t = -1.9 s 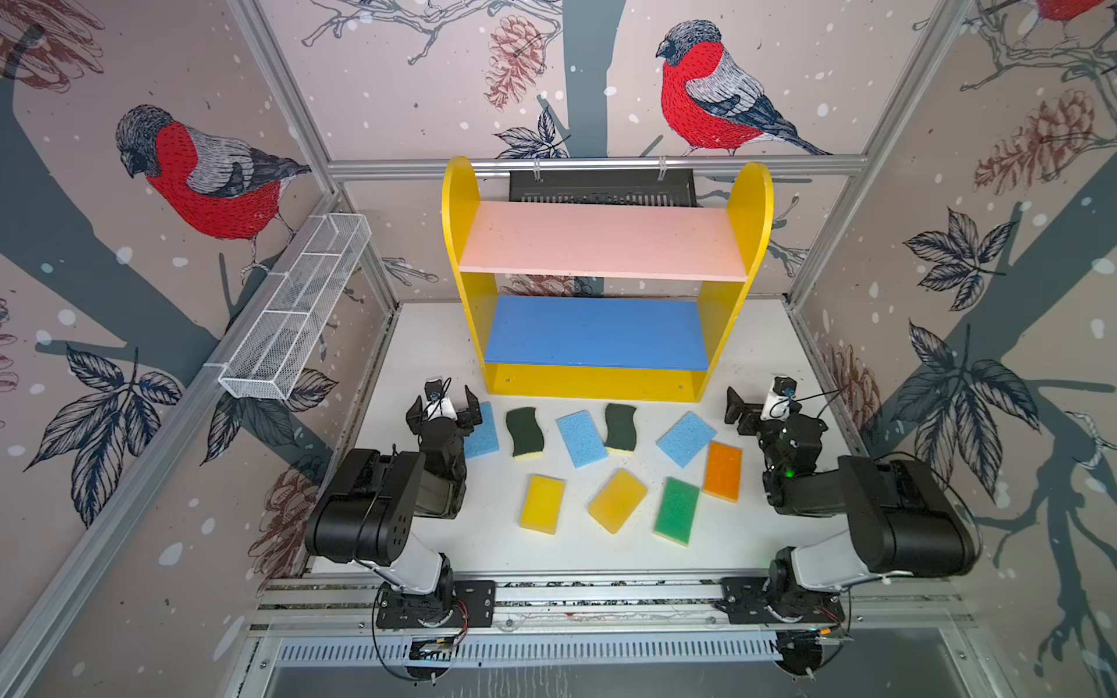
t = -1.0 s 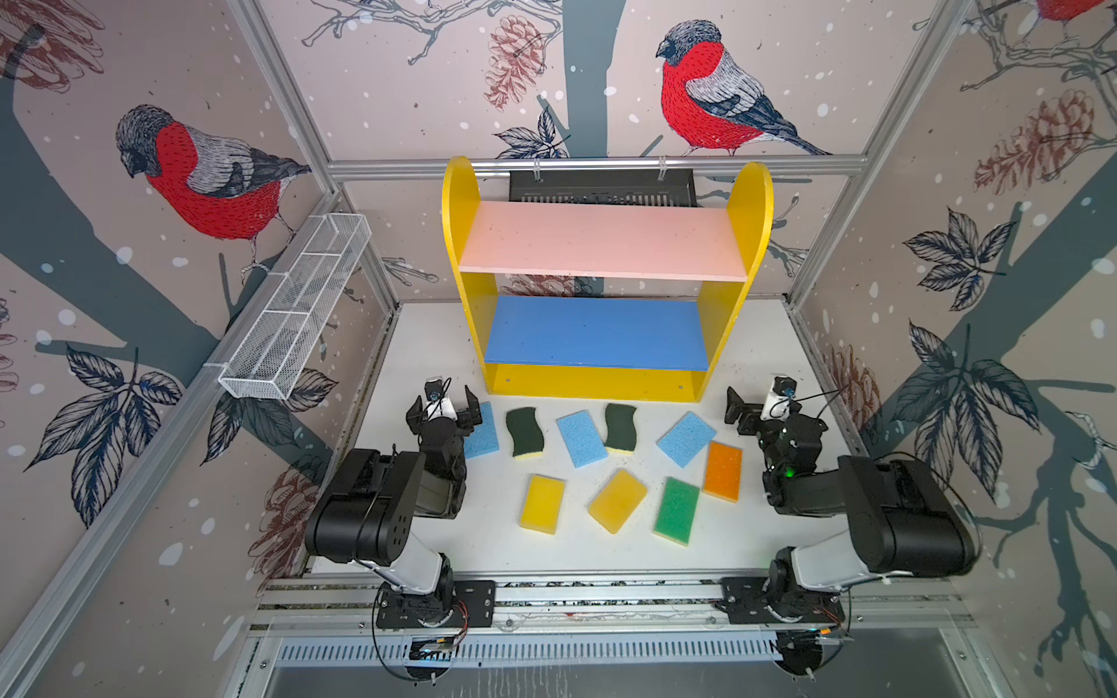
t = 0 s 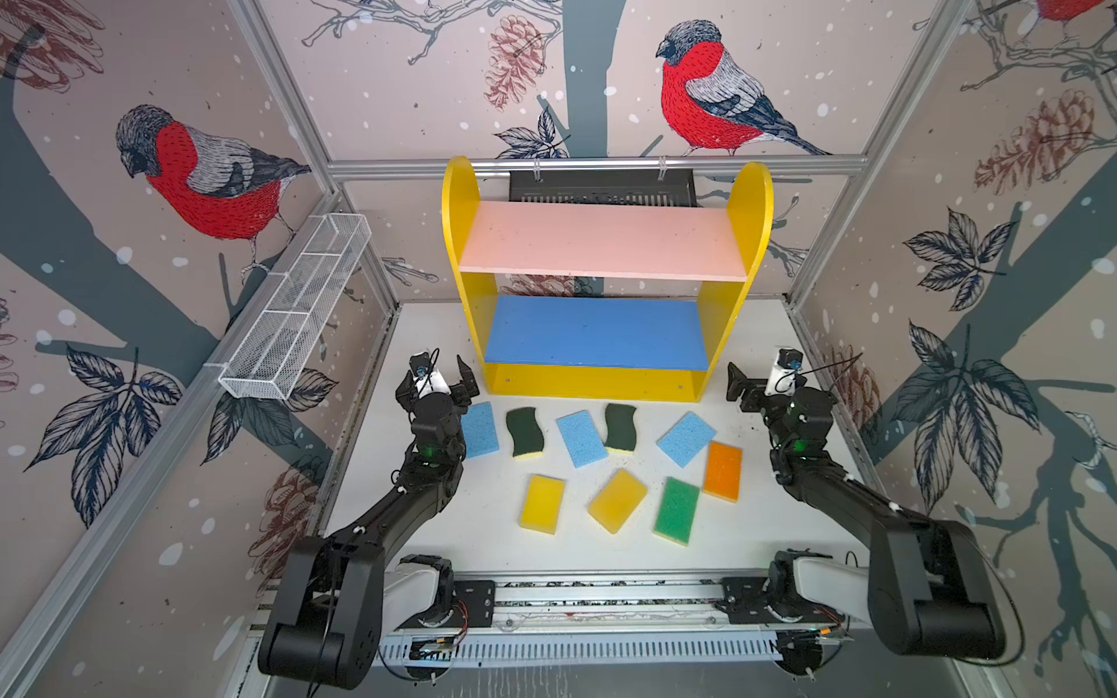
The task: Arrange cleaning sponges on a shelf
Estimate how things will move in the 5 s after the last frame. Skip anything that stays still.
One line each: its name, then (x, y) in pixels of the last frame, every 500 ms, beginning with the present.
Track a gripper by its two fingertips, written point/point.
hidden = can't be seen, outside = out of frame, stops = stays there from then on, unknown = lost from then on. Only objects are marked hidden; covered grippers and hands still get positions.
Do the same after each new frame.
light blue sponge: (478, 429) (478, 429) (478, 429) hidden hidden hidden hidden hidden hidden hidden (484, 382)
robot's left gripper: (413, 371)/(458, 357) (435, 381)/(472, 367) (435, 422)/(472, 403) (449, 448)/(489, 430) (453, 449)/(493, 433) (461, 452)/(501, 440) (463, 450)/(502, 439) (469, 442)/(501, 433) (471, 444)/(499, 437) (469, 451)/(498, 443) (469, 412)/(500, 404)
robot's right gripper: (730, 364)/(774, 365) (718, 354)/(767, 354) (734, 352)/(782, 362) (729, 365)/(775, 378) stops

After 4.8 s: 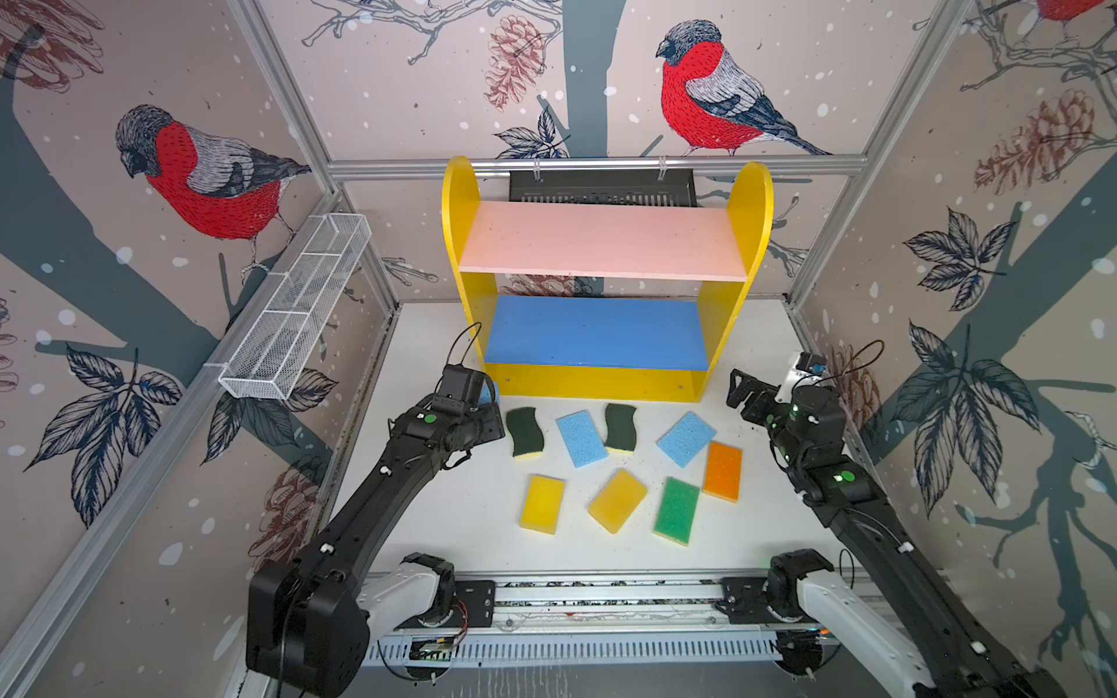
light blue sponge: (478, 400) (494, 356) (515, 286) (527, 232) (520, 213) (521, 213) (523, 216) (523, 224) stops
robot's left gripper: (469, 429)/(498, 420) (472, 385)/(507, 381) (488, 315)/(527, 315) (503, 257)/(544, 260) (489, 233)/(531, 237) (496, 235)/(536, 238) (499, 237)/(538, 238) (499, 240)/(540, 239) (499, 239)/(542, 235) (493, 243)/(539, 240) (471, 264)/(519, 260)

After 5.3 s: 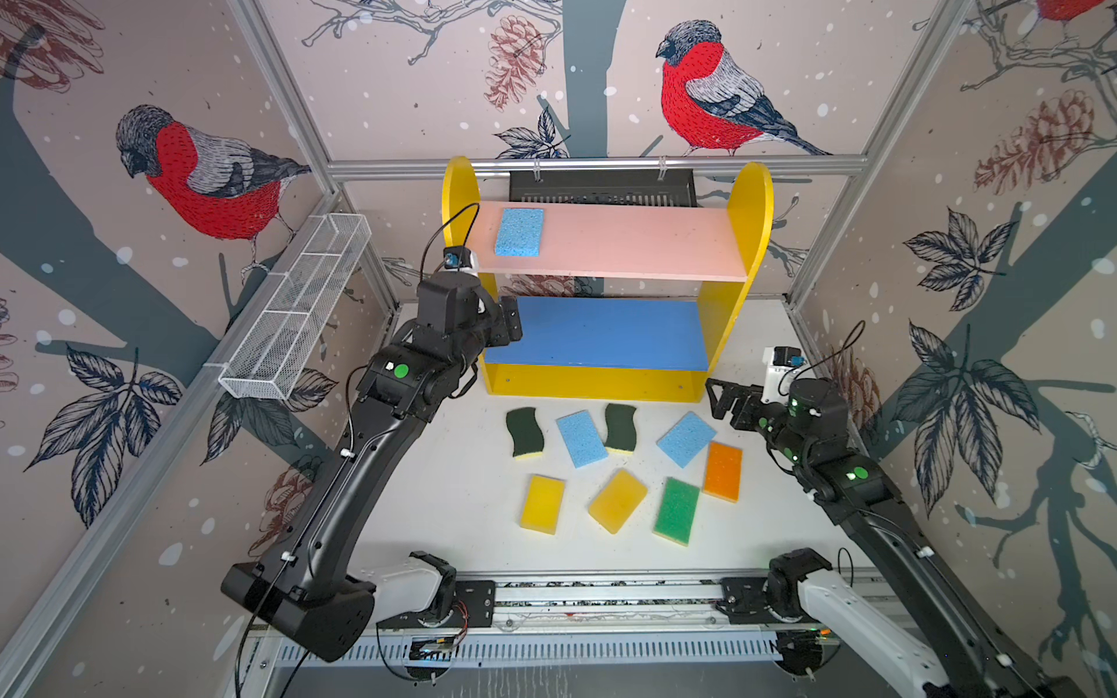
robot's left gripper: (469, 308)/(514, 303) (475, 389)/(515, 383) (483, 422)/(521, 417) (494, 433)/(530, 428) (497, 435)/(533, 431) (495, 433)/(531, 429) (496, 431)/(531, 424) (496, 436)/(531, 429) (497, 439)/(531, 431) (499, 436)/(533, 428) (498, 427)/(531, 419)
robot's right gripper: (707, 381)/(748, 387) (685, 393)/(725, 398) (671, 432)/(711, 448) (660, 442)/(699, 465) (654, 440)/(692, 464) (657, 432)/(694, 456) (656, 436)/(693, 457) (663, 448)/(699, 472) (670, 451)/(703, 471) (676, 448)/(706, 464) (672, 457)/(699, 469)

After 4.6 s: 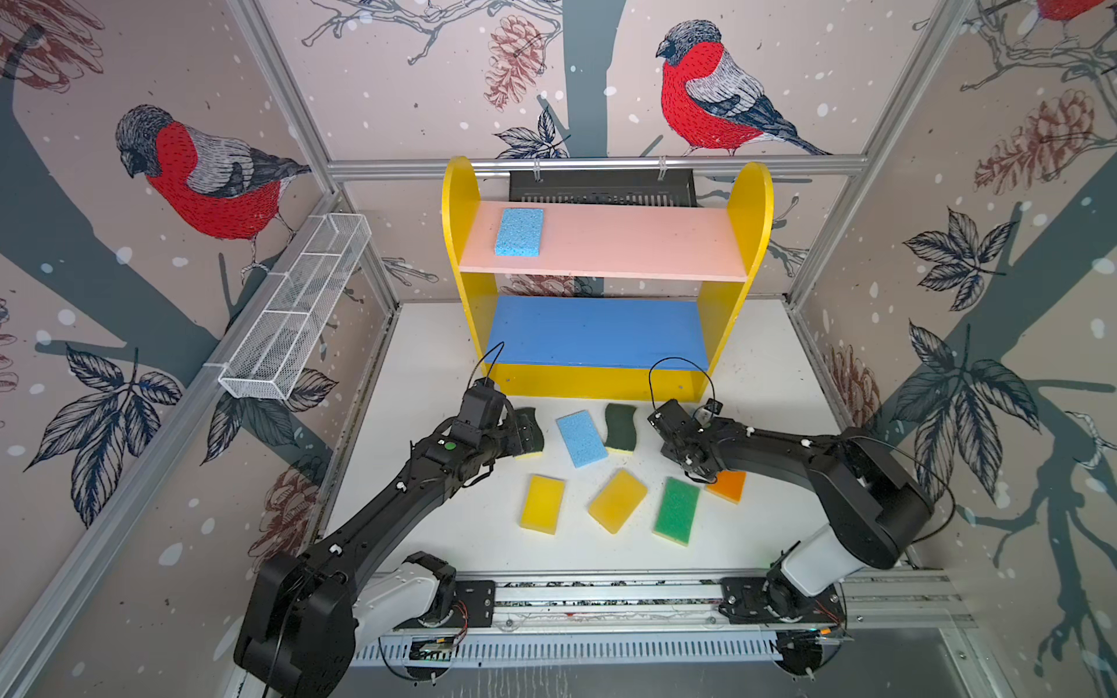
light blue sponge: hidden hidden hidden (660, 403) (663, 369) (685, 319) (701, 262) (698, 231) (695, 221) (695, 221) (692, 236)
robot's left gripper: (499, 435)/(532, 427) (496, 425)/(530, 417) (495, 419)/(528, 411) (495, 406)/(529, 399) (490, 398)/(524, 391) (488, 390)/(523, 383) (491, 384)/(526, 378) (494, 366)/(530, 361) stops
robot's right gripper: (677, 449)/(706, 464) (666, 461)/(693, 472) (656, 453)/(686, 461) (648, 433)/(680, 438) (647, 399)/(681, 400) (662, 355)/(701, 351) (691, 291)/(732, 291) (680, 259)/(719, 258) stops

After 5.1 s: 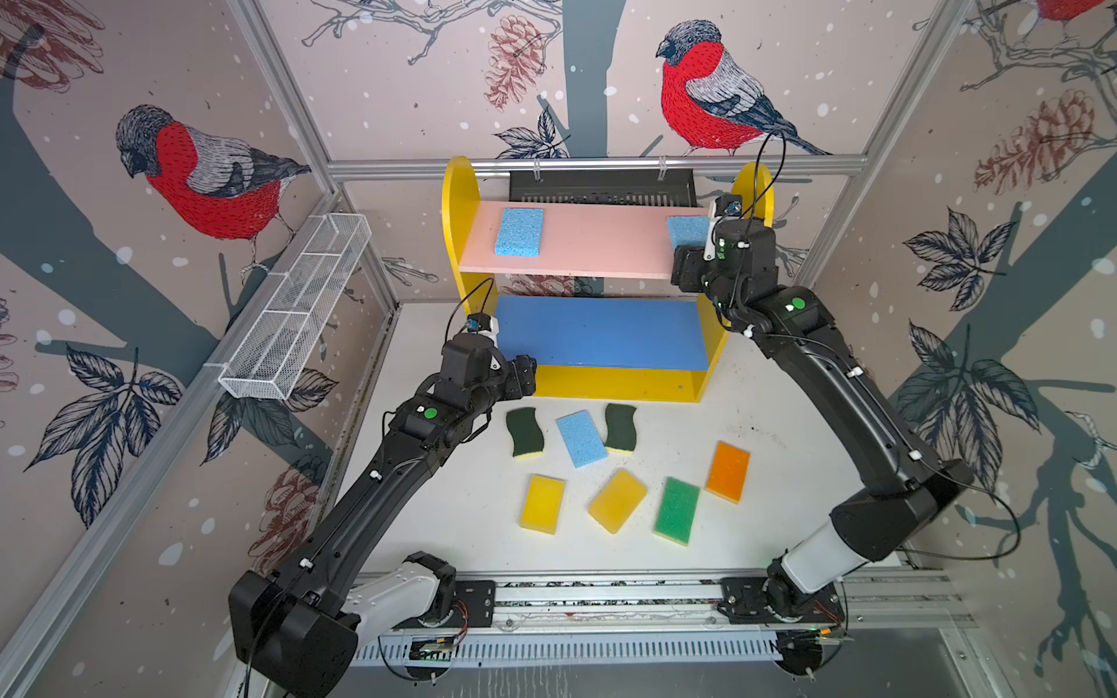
robot's left gripper: (498, 366)/(534, 362) (498, 368)/(534, 364) (497, 369)/(534, 365) (497, 367)/(534, 362) (494, 367)/(531, 362) (482, 406)/(520, 400) (493, 442)/(529, 438) (510, 454)/(545, 451) stops
robot's right gripper: (675, 252)/(715, 253) (674, 249)/(716, 250) (670, 248)/(715, 247) (675, 246)/(724, 245) (675, 253)/(729, 250) (678, 289)/(732, 285) (680, 342)/(729, 340) (674, 387)/(717, 391) (661, 392)/(700, 396) (655, 395)/(694, 400) (654, 398)/(692, 402)

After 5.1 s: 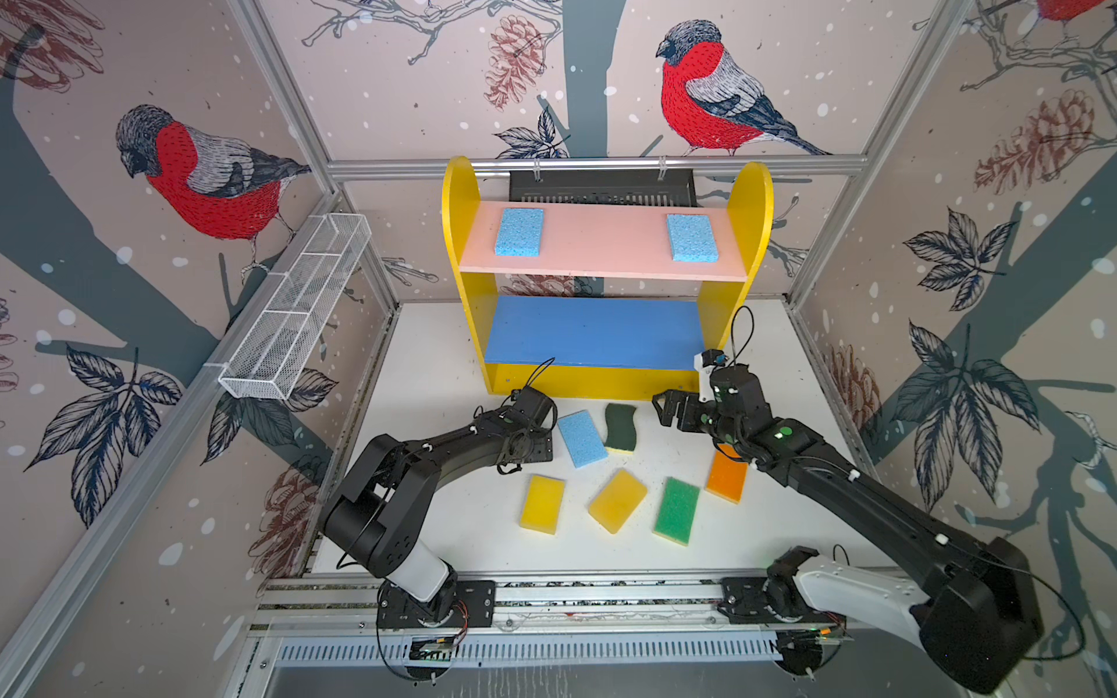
robot's left gripper: (510, 450)/(544, 447) (513, 447)/(547, 443) (512, 446)/(543, 442) (512, 450)/(540, 448) (516, 429)/(545, 428) (528, 391)/(561, 393) (546, 346)/(580, 352) (571, 290)/(606, 300) (587, 252)/(623, 261) (595, 245)/(629, 251) (601, 245)/(635, 250)
robot's right gripper: (653, 398)/(692, 402) (653, 400)/(692, 404) (656, 399)/(695, 403) (657, 399)/(695, 403) (660, 397)/(699, 399) (665, 394)/(704, 395) stops

